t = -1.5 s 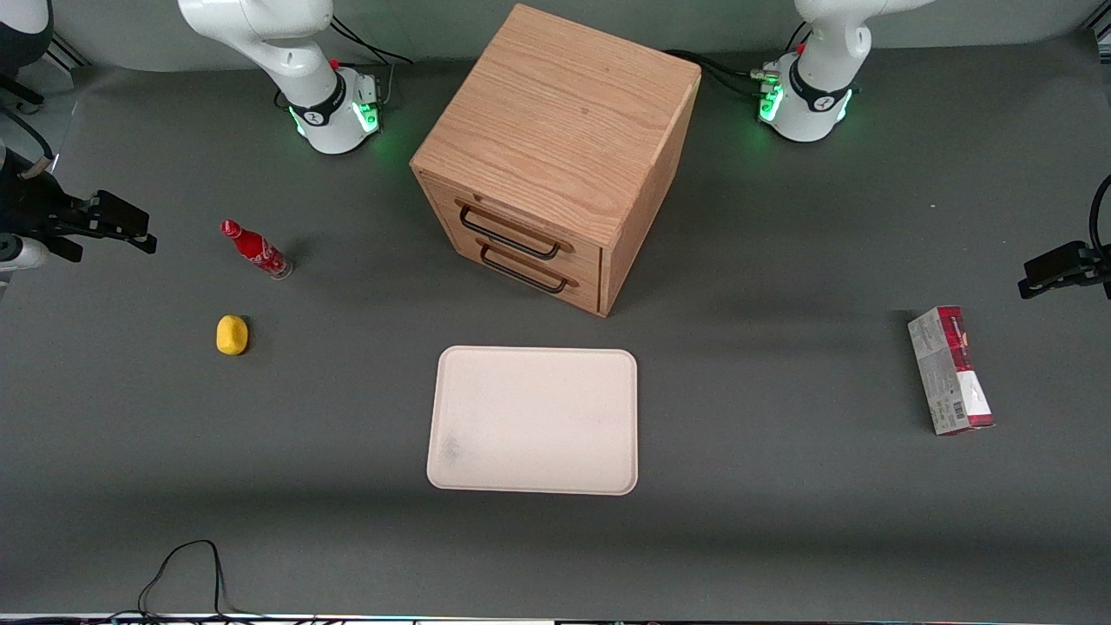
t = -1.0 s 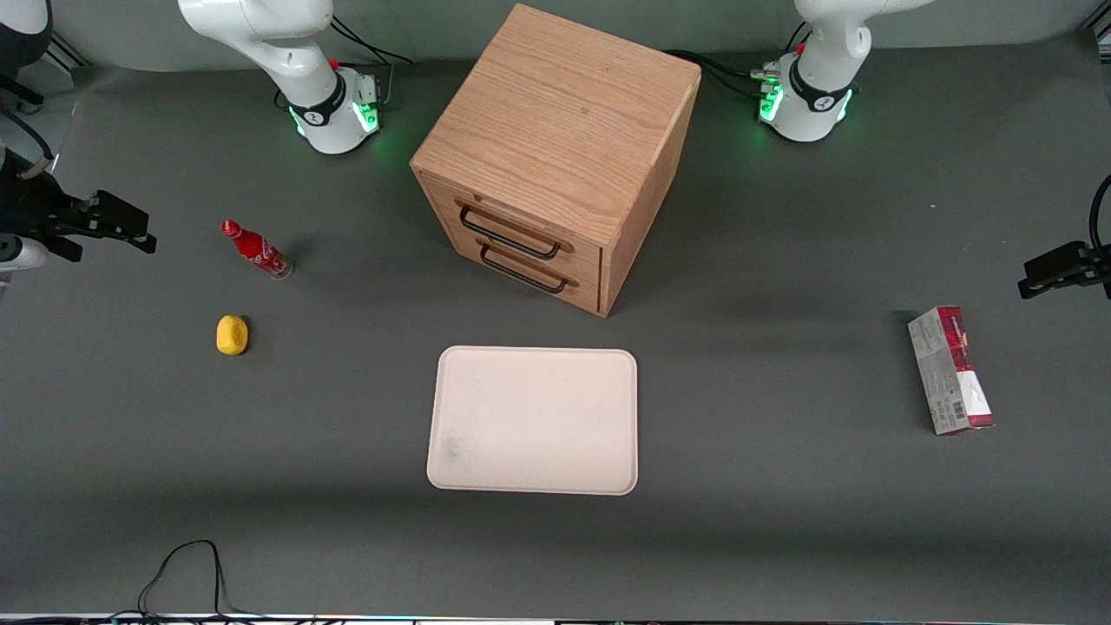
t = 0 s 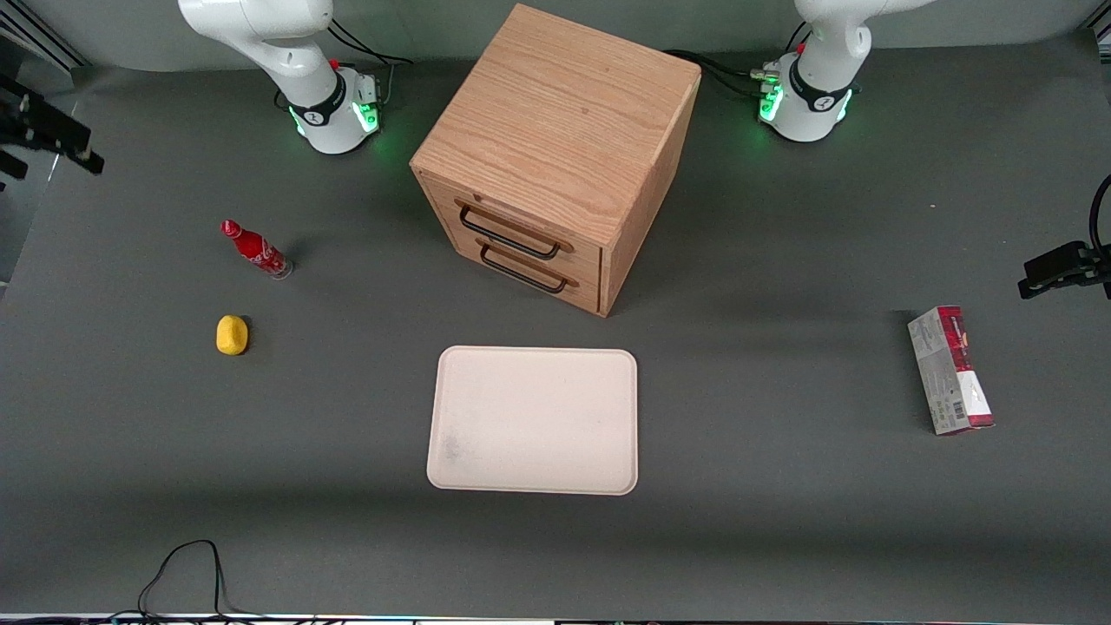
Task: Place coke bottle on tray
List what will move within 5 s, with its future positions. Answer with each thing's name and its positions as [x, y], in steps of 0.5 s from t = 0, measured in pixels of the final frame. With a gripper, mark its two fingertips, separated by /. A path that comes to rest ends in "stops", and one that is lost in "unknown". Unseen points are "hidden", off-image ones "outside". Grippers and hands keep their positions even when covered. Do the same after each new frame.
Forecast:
red coke bottle: [257, 250] [257, 250] [257, 250] [257, 250] [257, 250] [257, 250] [257, 250] [257, 250] [257, 250] [257, 250] [229, 242]
gripper: [31, 171]/[101, 166] [72, 122]/[137, 118] [58, 130]/[117, 124] [96, 165]/[153, 155] [156, 205]/[207, 195] [183, 229]/[232, 220] [203, 233]/[250, 224] [208, 238]/[253, 230] [214, 241]/[258, 233] [231, 237]/[250, 234] [208, 230]/[225, 227]

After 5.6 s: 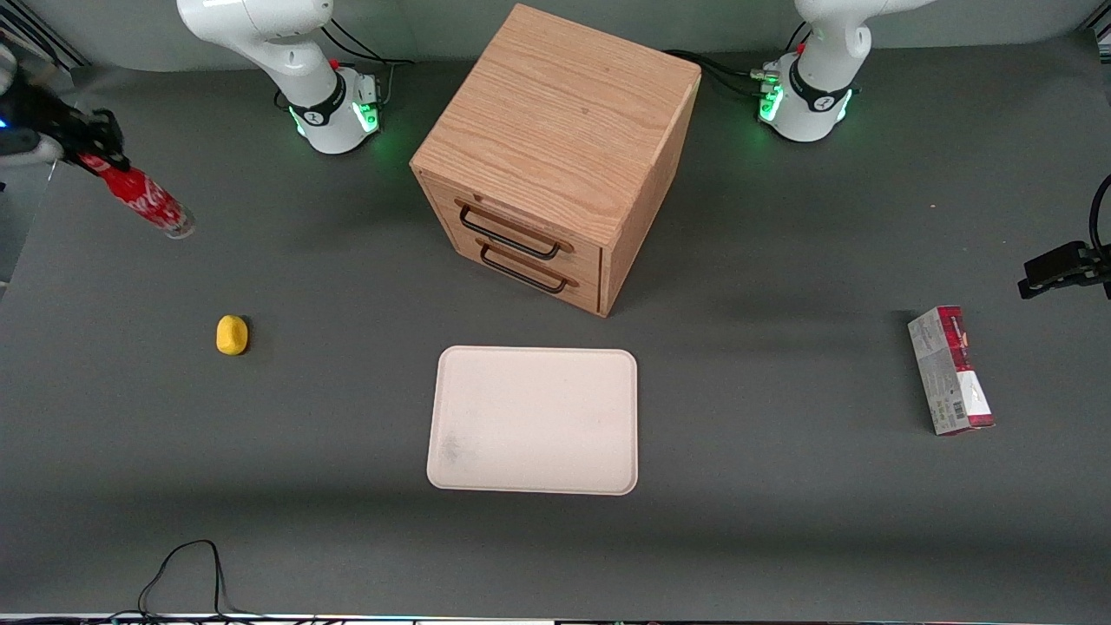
red coke bottle: [142, 194] [95, 170] [159, 262] [301, 325] [394, 333] [422, 386] [445, 418] [453, 428] stops
gripper: [103, 171]/[126, 167] [48, 141]/[74, 137] [113, 240]/[140, 232] [260, 309]/[284, 298] [363, 313]/[385, 300] [400, 381]/[419, 369] [426, 415]/[443, 404] [436, 425]/[452, 415] [421, 434]/[463, 408] [382, 393]/[436, 363] [268, 284]/[336, 255]

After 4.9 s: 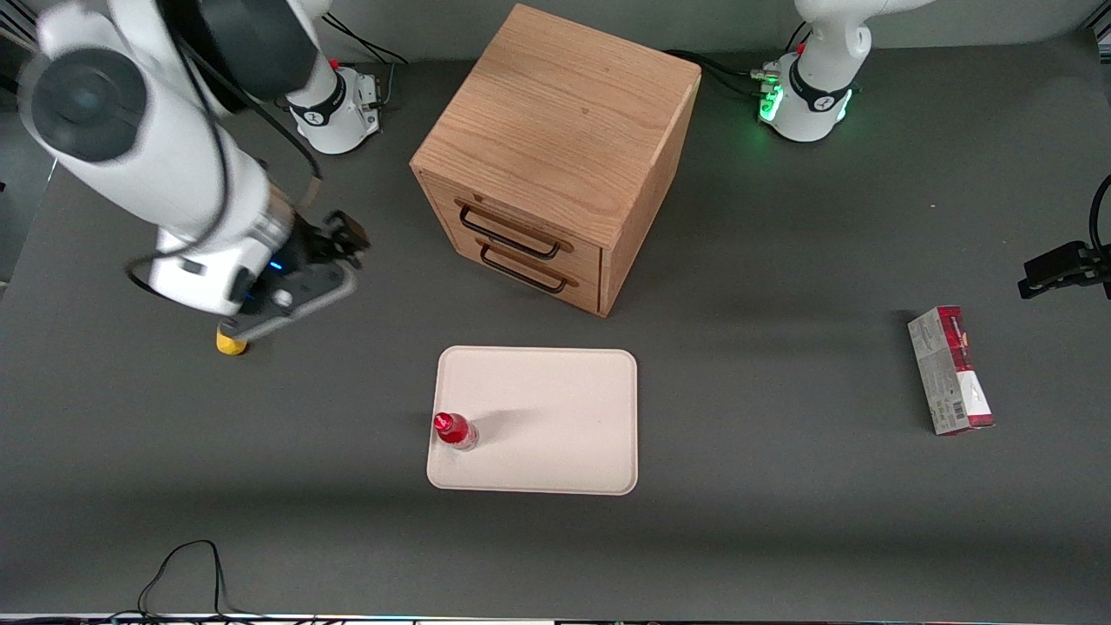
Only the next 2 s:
gripper: [290, 295]/[356, 264] [150, 253]/[220, 237] [110, 255]/[175, 246] [91, 267]/[160, 260] [87, 267]/[156, 260]

